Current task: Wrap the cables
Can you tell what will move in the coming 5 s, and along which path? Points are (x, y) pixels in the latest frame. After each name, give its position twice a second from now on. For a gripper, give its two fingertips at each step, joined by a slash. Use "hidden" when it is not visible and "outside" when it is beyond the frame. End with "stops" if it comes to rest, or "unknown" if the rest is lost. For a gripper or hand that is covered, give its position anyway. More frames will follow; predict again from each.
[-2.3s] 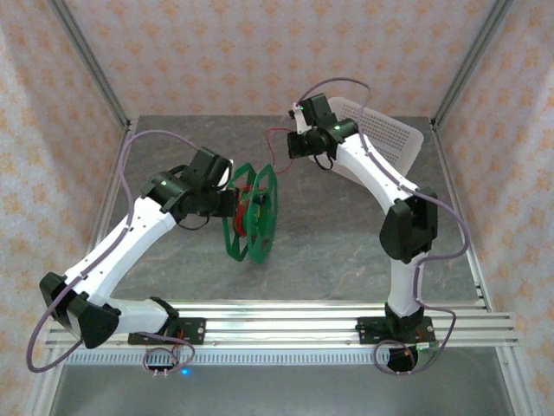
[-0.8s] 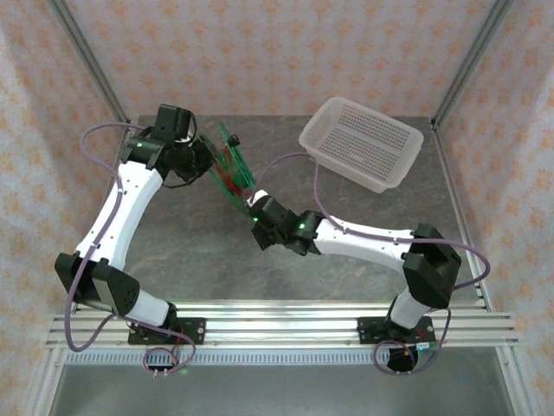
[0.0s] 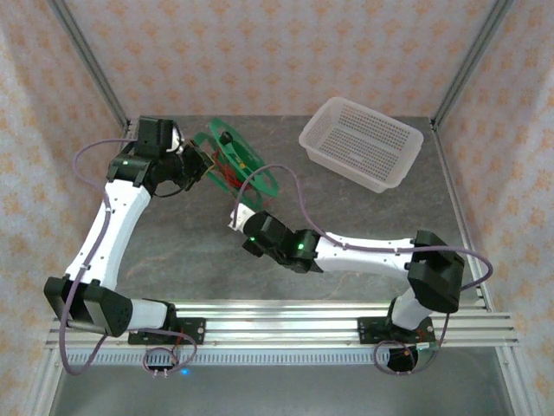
green cable reel: (236, 165) (238, 162) (246, 161) (245, 162) (240, 151) (236, 141) (233, 135) (243, 129) stops
red cable: (233, 174) (235, 171) (242, 166) (242, 170) (240, 164) (240, 157) (242, 156) (250, 153) stops
robot's left gripper: (211, 164)/(211, 164) (216, 165)/(216, 164) (226, 166)/(227, 166) (224, 158)/(224, 157) (209, 153)/(209, 153) (201, 142)/(201, 142) (201, 140)/(202, 140) (210, 138)/(210, 137) (212, 139)/(212, 139) (212, 137)/(212, 137) (213, 142)/(213, 142)
robot's right gripper: (249, 224)/(249, 223) (241, 226)/(241, 226) (244, 226)/(244, 226) (251, 251)/(251, 251) (293, 222)/(293, 222) (274, 228)/(287, 220) (281, 217)/(310, 206) (292, 196)/(322, 198) (309, 185)/(331, 203) (309, 178)/(319, 193) (307, 175)/(312, 185)

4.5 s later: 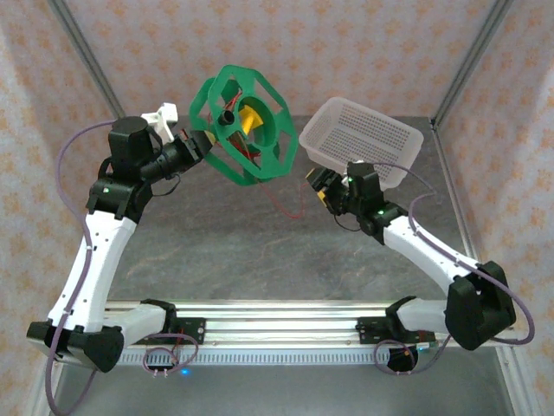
green cable reel: (243, 127) (244, 131) (246, 131) (269, 165) (284, 196) (282, 205) (273, 208) (264, 210) (254, 209) stops
red cable: (252, 153) (252, 156) (252, 155) (270, 178) (281, 195) (276, 199) (266, 206) (257, 210) (250, 211) stops
robot's left gripper: (212, 137)/(212, 137) (213, 142)/(213, 142) (213, 141)/(214, 141) (226, 157)/(226, 157) (261, 205)/(262, 205) (265, 189)/(265, 189) (249, 191)/(250, 191) (246, 197)/(246, 196) (243, 194)/(243, 194) (234, 199)/(235, 199) (232, 201)/(233, 200)
robot's right gripper: (309, 178)/(319, 192) (307, 174)/(312, 185) (307, 176)/(308, 178) (335, 161)/(335, 161) (339, 129)/(339, 129) (297, 119)/(297, 119) (267, 166)/(267, 166) (256, 192)/(256, 192) (258, 195)/(258, 195) (245, 190)/(245, 190) (243, 186)/(243, 186)

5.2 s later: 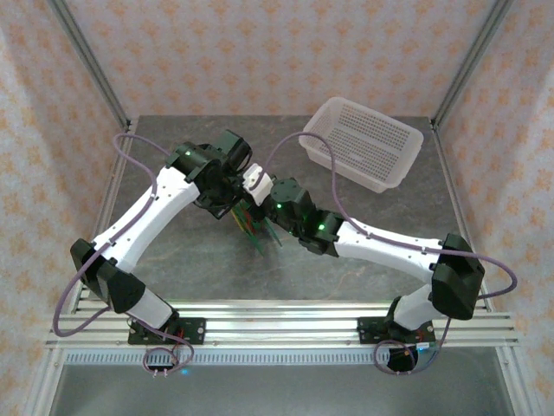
green cable reel: (253, 208) (258, 209) (264, 209) (265, 217) (255, 187) (251, 166) (256, 148) (261, 165) (264, 183) (268, 190) (268, 190)
red cable: (250, 212) (256, 211) (261, 213) (262, 214) (254, 187) (250, 170) (256, 158) (261, 171) (264, 185) (268, 192) (268, 192)
robot's left gripper: (230, 203)/(231, 203) (235, 200)/(236, 200) (240, 198)/(240, 198) (243, 200)/(244, 200) (238, 193)/(238, 192) (232, 161)/(232, 160) (238, 149)/(239, 149) (248, 161)/(248, 161) (267, 180)/(273, 185) (273, 185)/(303, 201) (210, 175)/(246, 181)
robot's right gripper: (241, 187)/(241, 187) (245, 180)/(245, 180) (248, 180)/(248, 180) (260, 201)/(260, 201) (272, 225)/(265, 219) (274, 254)/(263, 231) (277, 209)/(304, 190) (319, 203)/(347, 211) (340, 207)/(369, 219) (343, 210)/(375, 216) (377, 198)/(408, 208)

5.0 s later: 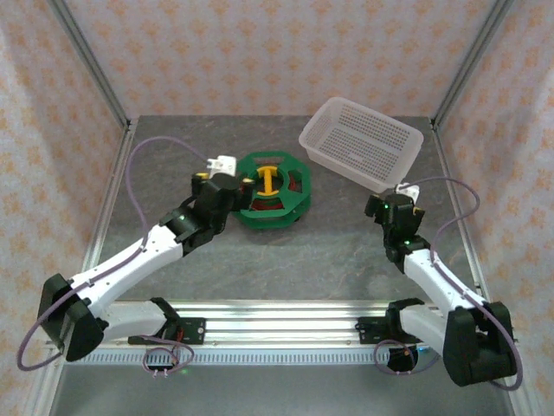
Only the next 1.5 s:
robot's left gripper: (209, 176)/(244, 181) (159, 190)/(191, 185) (157, 179)/(190, 174) (159, 205)/(189, 200)
robot's right gripper: (378, 198)/(409, 208) (375, 195)/(405, 203) (372, 190)/(401, 196) (372, 190)/(401, 196)

